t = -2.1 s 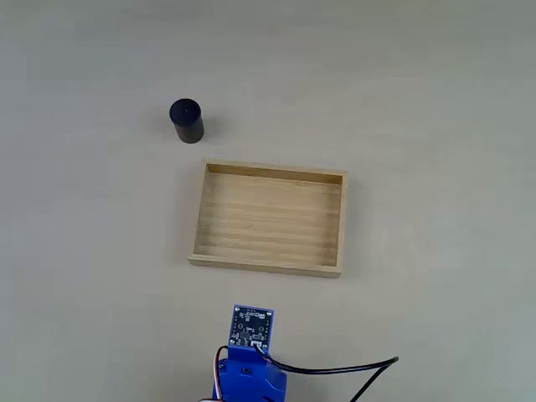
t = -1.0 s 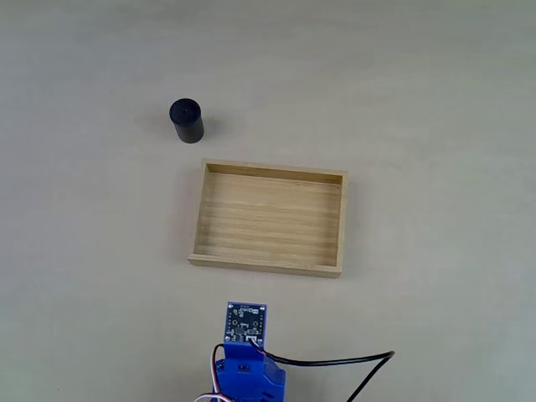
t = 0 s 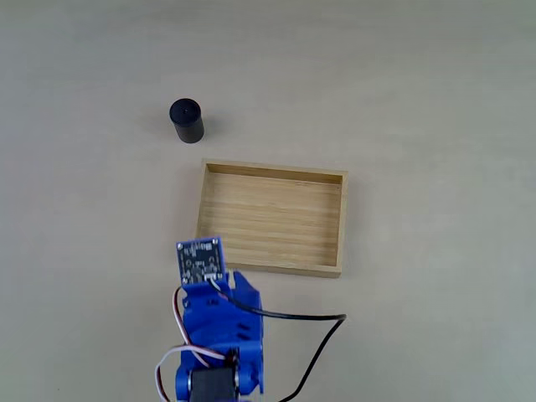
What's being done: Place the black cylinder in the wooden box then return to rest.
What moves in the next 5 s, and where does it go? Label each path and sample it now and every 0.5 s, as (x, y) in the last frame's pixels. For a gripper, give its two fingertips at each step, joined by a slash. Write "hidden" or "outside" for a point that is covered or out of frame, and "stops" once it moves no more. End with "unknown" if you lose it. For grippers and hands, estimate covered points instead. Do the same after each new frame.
blue robot gripper: (200, 275)/(236, 271) (199, 214)/(239, 212) (190, 171)/(231, 168) (177, 146)/(220, 141) (175, 135)/(218, 130) (175, 128)/(218, 123) (172, 122)/(214, 117) (169, 121)/(210, 115) (169, 120)/(209, 114) (175, 116)/(209, 111) (181, 113)/(209, 109)

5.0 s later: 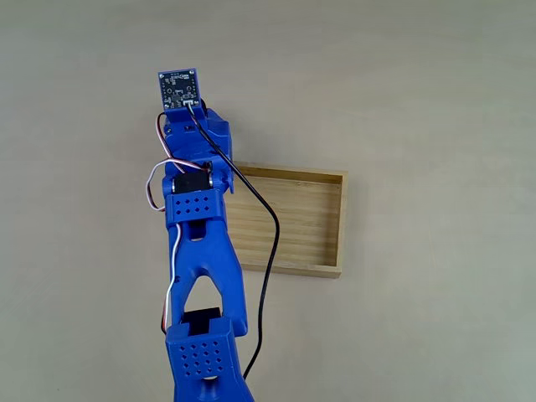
black cylinder: (193, 117) (197, 116) (201, 115) (245, 160) (253, 199) (266, 200) hidden hidden hidden (268, 212) (268, 212)
blue robot gripper: (181, 113)/(209, 109) (185, 111)/(214, 108) (188, 110)/(219, 106) (231, 154)/(265, 155) (237, 191)/(272, 193) (251, 191)/(285, 195) (254, 195)/(288, 200) (254, 199)/(288, 205) (251, 200)/(288, 205) (243, 200)/(288, 205) (244, 199)/(293, 205)

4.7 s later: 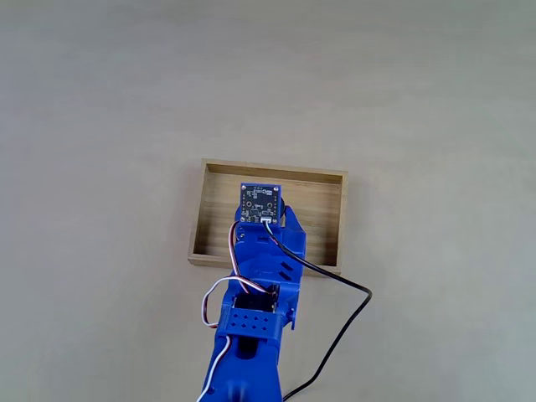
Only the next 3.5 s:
blue robot gripper: (240, 200)/(288, 205) (246, 199)/(296, 204) (240, 192)/(293, 196) (236, 228)/(286, 234) (254, 278)/(280, 285) (259, 296)/(278, 301) (265, 314)/(277, 317) (269, 328)/(276, 330)

